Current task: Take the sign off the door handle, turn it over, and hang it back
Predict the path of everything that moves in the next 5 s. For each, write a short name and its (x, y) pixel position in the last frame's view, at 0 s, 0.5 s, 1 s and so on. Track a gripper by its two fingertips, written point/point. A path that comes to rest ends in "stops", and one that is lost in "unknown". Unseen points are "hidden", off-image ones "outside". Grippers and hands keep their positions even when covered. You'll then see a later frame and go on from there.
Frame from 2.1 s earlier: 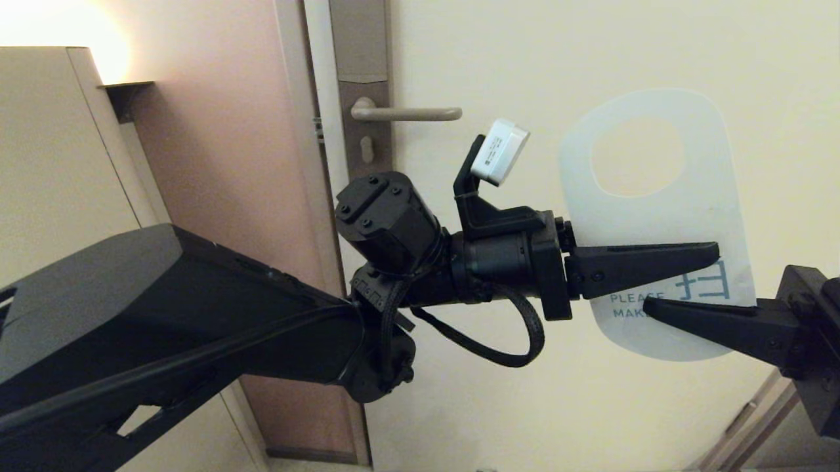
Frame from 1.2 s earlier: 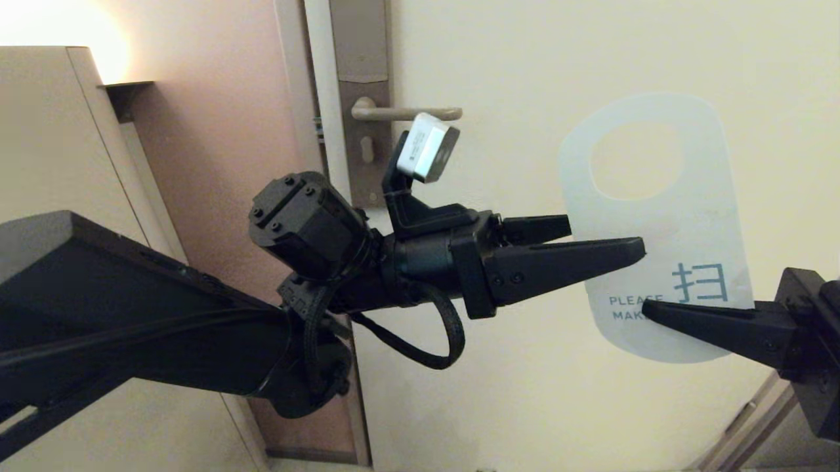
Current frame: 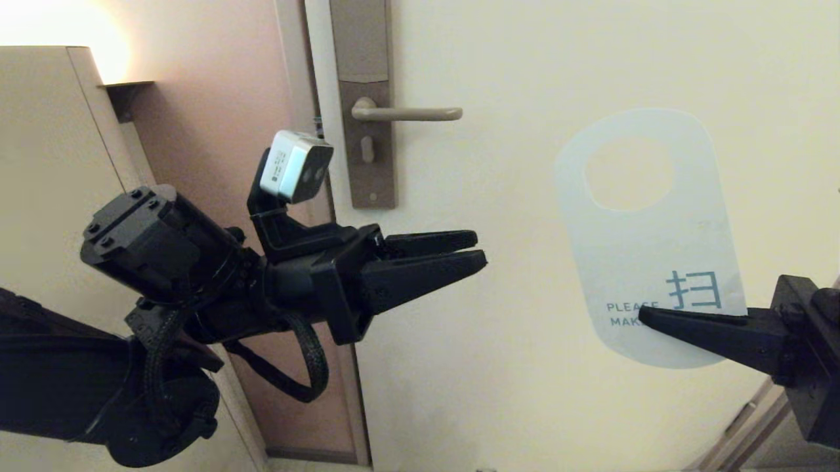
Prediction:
two-sided door hanger sign: (651, 239) (656, 232) (658, 236) (669, 228) (685, 224) (686, 197) (686, 171) (679, 151) (679, 145) (658, 155) (615, 162)
robot's left gripper: (473, 243)/(482, 266) (419, 280)/(419, 282) (322, 314)/(322, 315) (209, 306)/(211, 306) (124, 383)/(126, 383) outside outside stops
robot's right gripper: (640, 306)/(640, 305) (644, 298)/(644, 297) (647, 300)/(647, 299) (654, 292)/(655, 290) (667, 290)/(668, 288) (672, 290)/(672, 288) (663, 260)/(664, 259) (646, 223)/(647, 222) (651, 210)/(652, 209) (637, 220)/(638, 220) (596, 221)/(597, 220)

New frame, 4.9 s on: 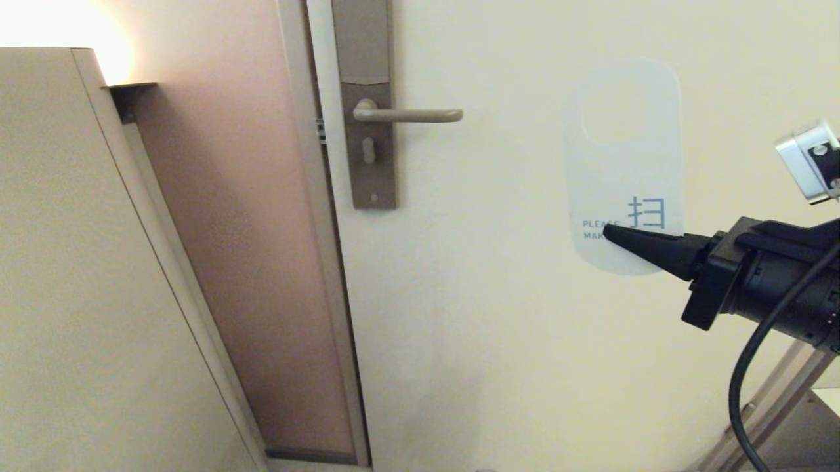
two-sided door hanger sign: (625, 167) (588, 151) (553, 136) (527, 121) (501, 110) (495, 124) (493, 135) (486, 145) (473, 143) (451, 148) (427, 154)
robot's right gripper: (606, 226)/(607, 225) (573, 213)/(575, 213) (538, 191)/(540, 191) (509, 167)/(511, 167) (488, 159)/(490, 158) (481, 170)/(482, 169) (485, 178)/(486, 177) (480, 188)/(481, 187) (469, 185)/(471, 184) (445, 191)/(446, 191) (422, 195)/(423, 195)

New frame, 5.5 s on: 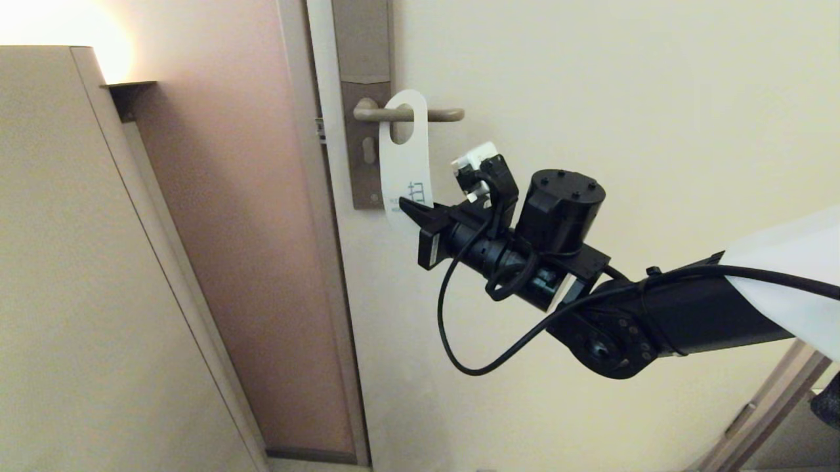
two-sided door hanger sign: (406, 159) (400, 158) (401, 159) (401, 161) (400, 164) (399, 164) (399, 164) (400, 164) (389, 163) (378, 163) (369, 163)
robot's right gripper: (399, 198)/(401, 198) (386, 209)/(402, 201) (374, 212)/(416, 190) (377, 208)/(429, 178) (394, 217)/(448, 184) (421, 202)/(432, 195) (417, 191)/(418, 190) (393, 157)/(394, 156) (377, 149)/(378, 148) (380, 148)/(381, 147) (376, 157)/(377, 156)

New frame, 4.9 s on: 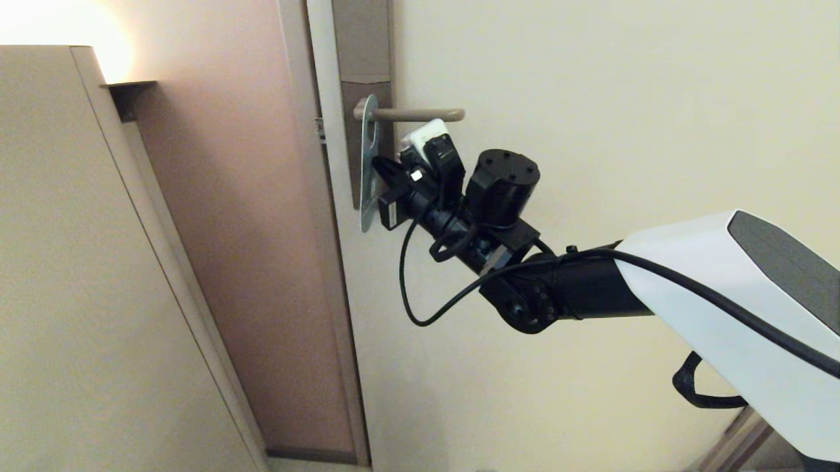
robot's right gripper: (377, 156)/(378, 156) (374, 173)/(375, 172) (369, 160)/(370, 160) (355, 169)/(356, 169) (351, 156)/(352, 156) (361, 166)/(362, 166) (369, 164)/(370, 163) (395, 177)/(396, 176) (515, 245)/(516, 245) (661, 248)/(662, 248) (789, 307)/(790, 307)

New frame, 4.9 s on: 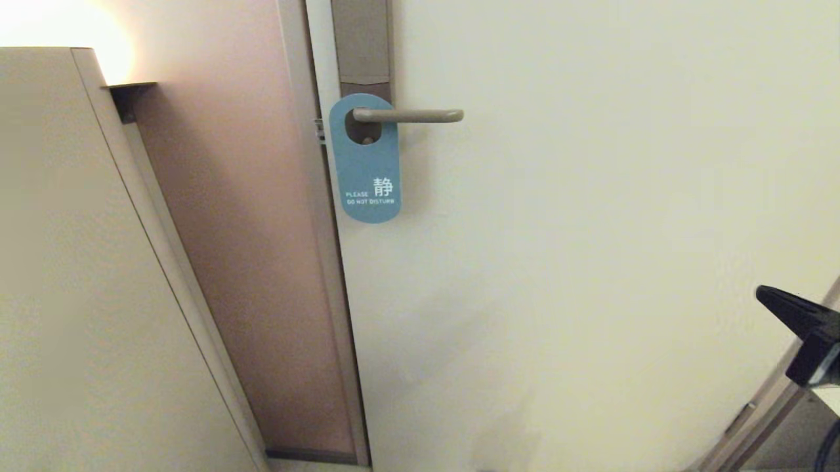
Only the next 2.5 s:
robot's right gripper: (757, 286)/(759, 286) outside outside outside outside outside

